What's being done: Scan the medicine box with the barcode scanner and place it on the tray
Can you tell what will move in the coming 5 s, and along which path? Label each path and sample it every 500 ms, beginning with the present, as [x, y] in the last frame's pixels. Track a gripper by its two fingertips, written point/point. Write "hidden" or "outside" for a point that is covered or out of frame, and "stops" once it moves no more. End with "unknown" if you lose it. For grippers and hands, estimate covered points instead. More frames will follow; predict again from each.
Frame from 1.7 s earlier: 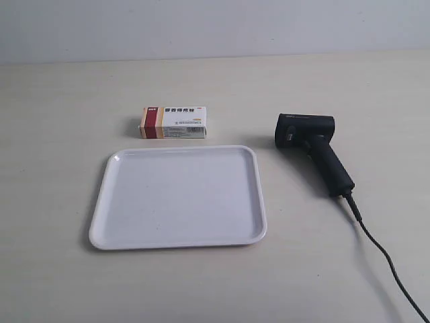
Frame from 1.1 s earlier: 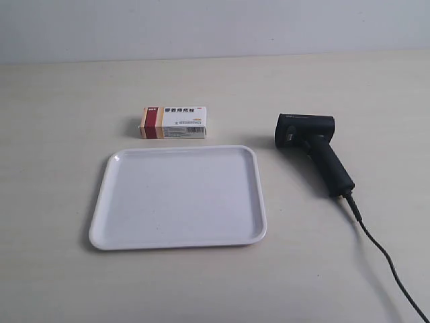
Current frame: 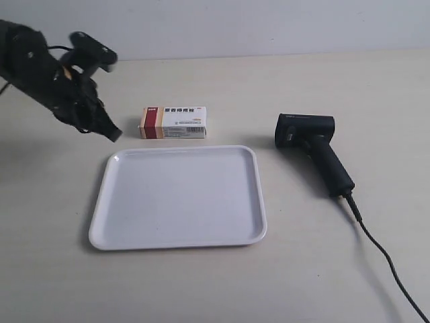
white and red medicine box: [173, 122] [173, 122] [174, 122] [176, 124] [172, 133] [167, 147] [163, 156] [161, 167] [168, 174] [173, 175] [166, 177]
black barcode scanner: [315, 152] [315, 152] [315, 152] [315, 152] [315, 152] [315, 152] [326, 153] [334, 155] [322, 163] [320, 174] [323, 171]
robot's left gripper: [104, 126]/[104, 126] [150, 84]/[161, 93] [175, 111]/[191, 143] [190, 86]/[195, 109] [178, 123]/[179, 163] [174, 128]/[176, 168] [164, 150]/[166, 184] [165, 151]/[167, 186] [172, 163]/[174, 195] [184, 164]/[183, 196] [170, 167]/[181, 190]
robot's right gripper: outside outside outside outside [327, 121]/[368, 120] [297, 146]/[330, 137] [315, 139]/[348, 120] [315, 152]/[347, 131] [300, 155]/[331, 134] [297, 171]/[327, 150] [311, 165]/[344, 150]

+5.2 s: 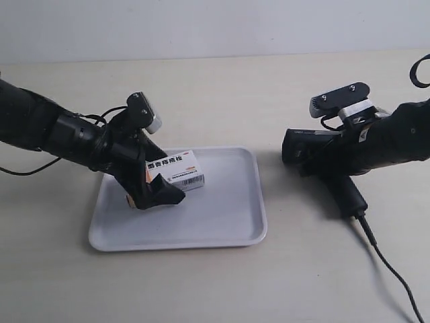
robot's left gripper: [166, 162]/[183, 198] [141, 69]/[158, 93] [9, 115]/[11, 116] outside outside outside outside stops
robot's right gripper: [306, 167]/[339, 156] [341, 75]/[393, 64] outside outside outside outside outside outside outside outside outside

